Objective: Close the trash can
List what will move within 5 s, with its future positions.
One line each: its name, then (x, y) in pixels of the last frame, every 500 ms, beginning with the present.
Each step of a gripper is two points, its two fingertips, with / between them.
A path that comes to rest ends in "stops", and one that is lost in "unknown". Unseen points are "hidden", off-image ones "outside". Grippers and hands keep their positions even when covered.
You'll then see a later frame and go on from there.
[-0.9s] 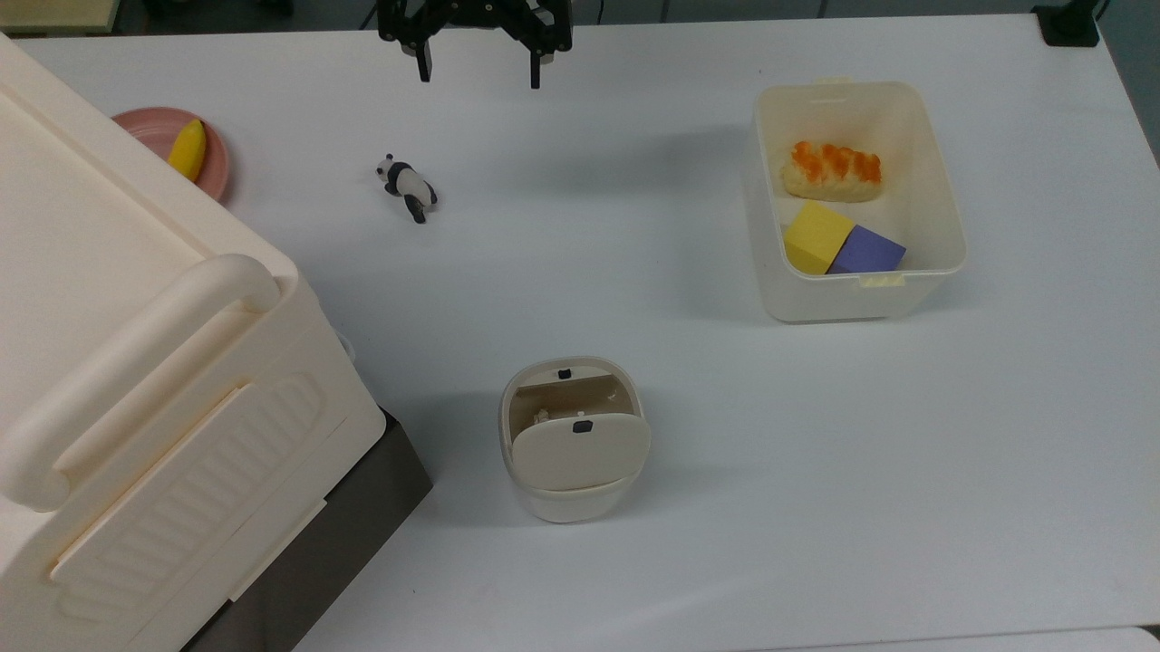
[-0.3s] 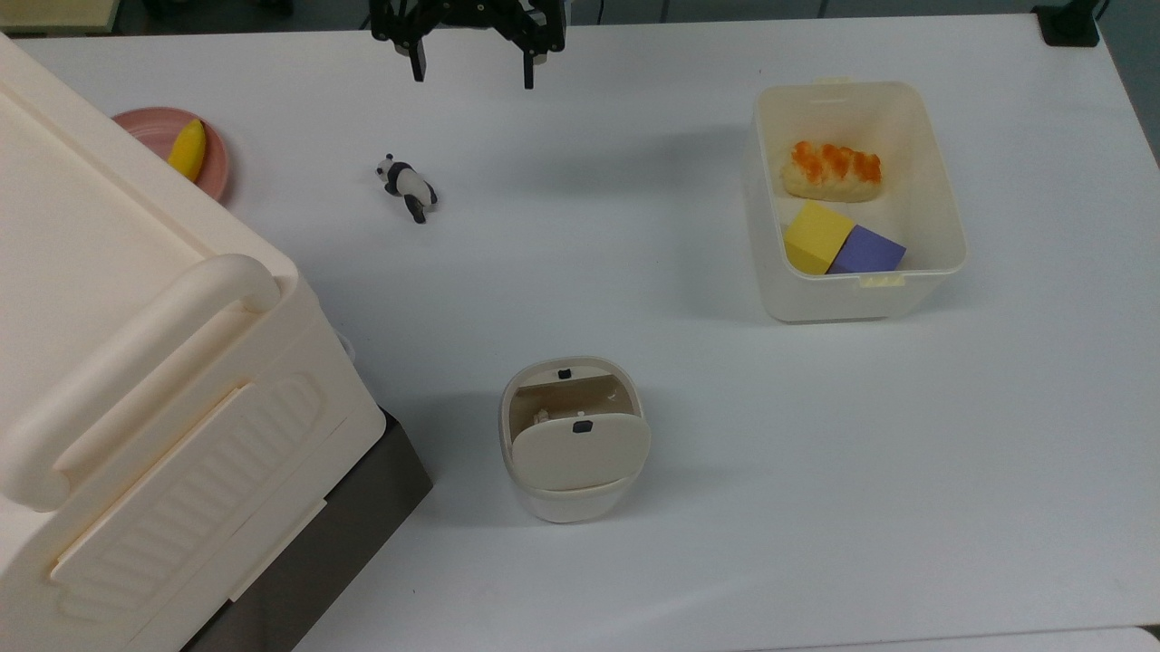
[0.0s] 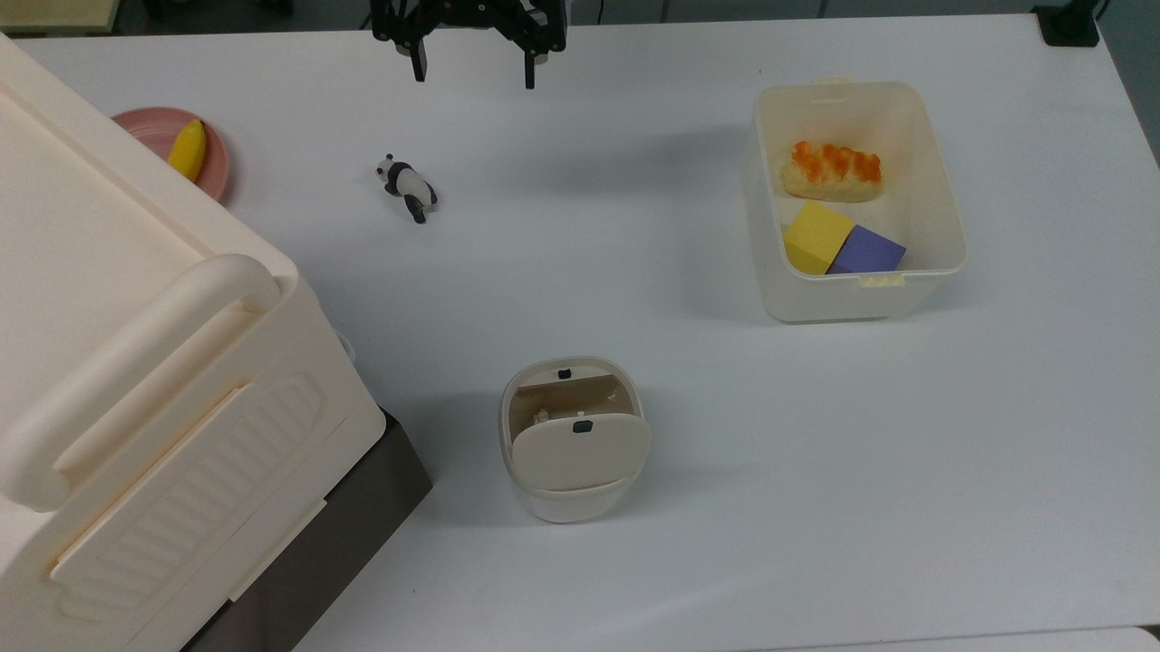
gripper: (428, 79)/(527, 85) (478, 95)/(507, 95) (496, 151)/(497, 151) (525, 291)/(526, 291) (523, 386)/(524, 386) (530, 409)/(531, 409) (572, 419)/(573, 418) (575, 431)/(577, 430) (577, 445)/(578, 445) (582, 450)/(583, 450) (572, 430)/(573, 429)

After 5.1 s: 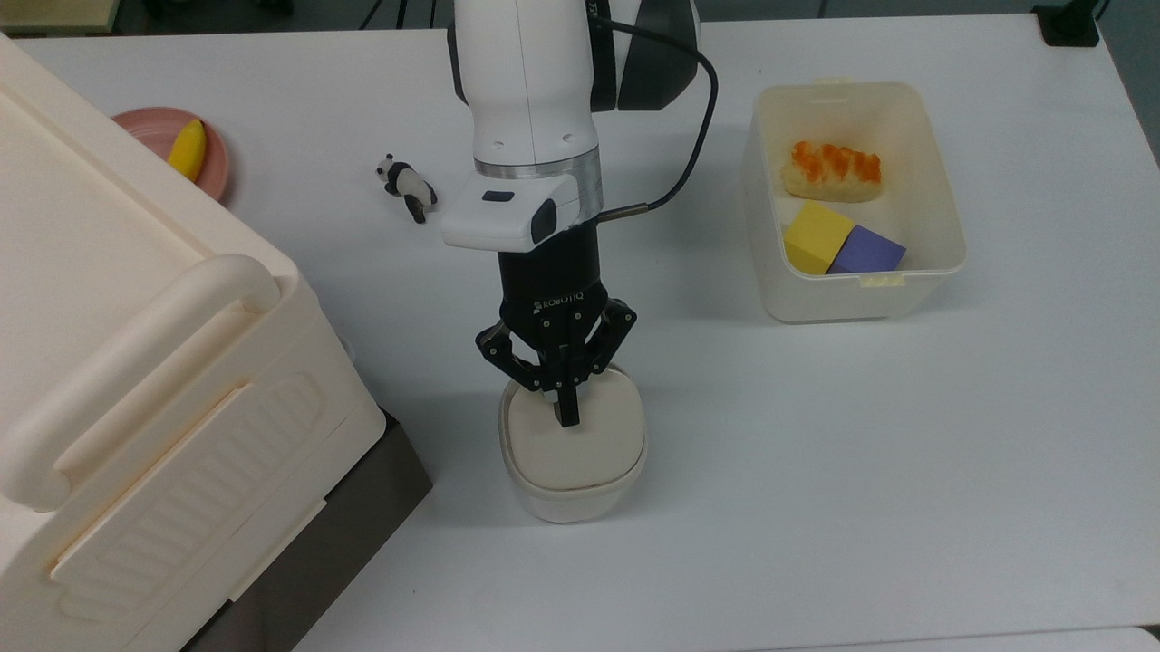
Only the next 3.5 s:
gripper: (569, 425)/(570, 425) (568, 397)/(569, 397) (568, 392)/(568, 391) (567, 391)/(568, 391) (567, 391)/(568, 391) (560, 390)/(561, 390) (503, 255)/(562, 241) (433, 77)/(536, 58)

